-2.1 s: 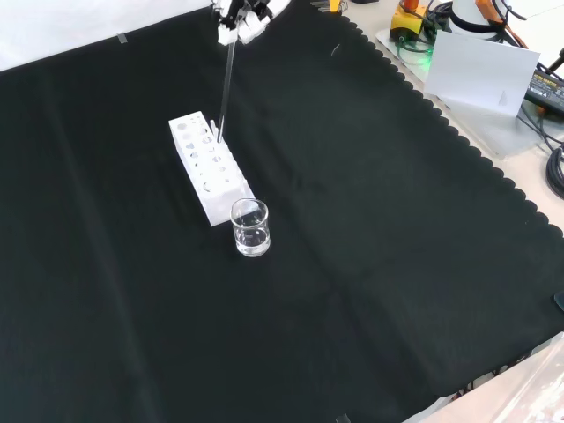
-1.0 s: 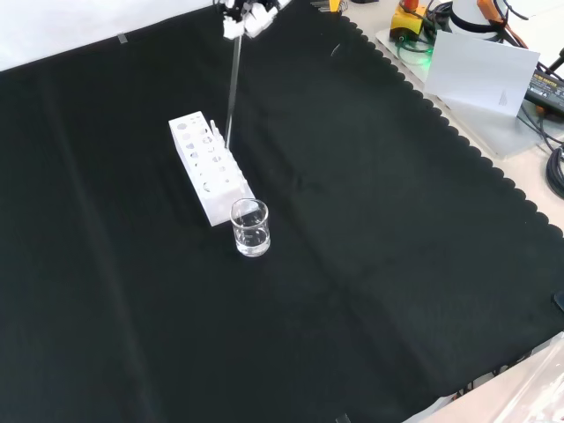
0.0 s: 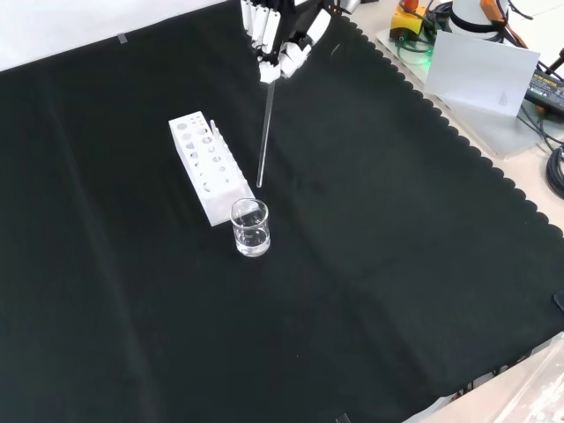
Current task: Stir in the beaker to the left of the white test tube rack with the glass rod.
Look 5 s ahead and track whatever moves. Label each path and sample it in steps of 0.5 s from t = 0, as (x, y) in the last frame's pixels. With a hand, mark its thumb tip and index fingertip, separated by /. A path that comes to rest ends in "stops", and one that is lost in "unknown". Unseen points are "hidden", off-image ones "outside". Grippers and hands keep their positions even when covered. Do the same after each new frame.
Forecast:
glass rod: (266, 126) (260, 142) (248, 155) (241, 158) (243, 171) (249, 189) (254, 190) (264, 196) (255, 192) (246, 188) (243, 186)
white five-fingered robot hand: (282, 68)/(270, 78) (273, 84)/(261, 94) (258, 101)/(248, 111) (252, 102)/(241, 113) (252, 118)/(241, 128) (256, 141)/(247, 151) (261, 140)/(251, 151) (271, 147)/(262, 158) (261, 143)/(251, 154) (250, 140)/(240, 150) (246, 137)/(236, 148)

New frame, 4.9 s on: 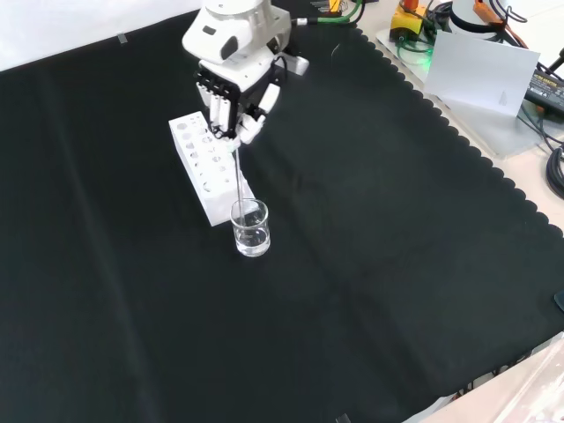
glass rod: (239, 185) (250, 194) (242, 201) (239, 197) (249, 195) (245, 200) (236, 193) (242, 187) (252, 195) (241, 199) (242, 185)
white five-fingered robot hand: (241, 137)/(231, 147) (254, 145)/(244, 156) (243, 155)/(234, 166) (241, 150)/(231, 160) (253, 145)/(243, 157) (250, 153)/(240, 164) (239, 145)/(228, 156) (244, 137)/(234, 148) (254, 145)/(245, 157) (243, 152)/(234, 162) (245, 135)/(235, 146)

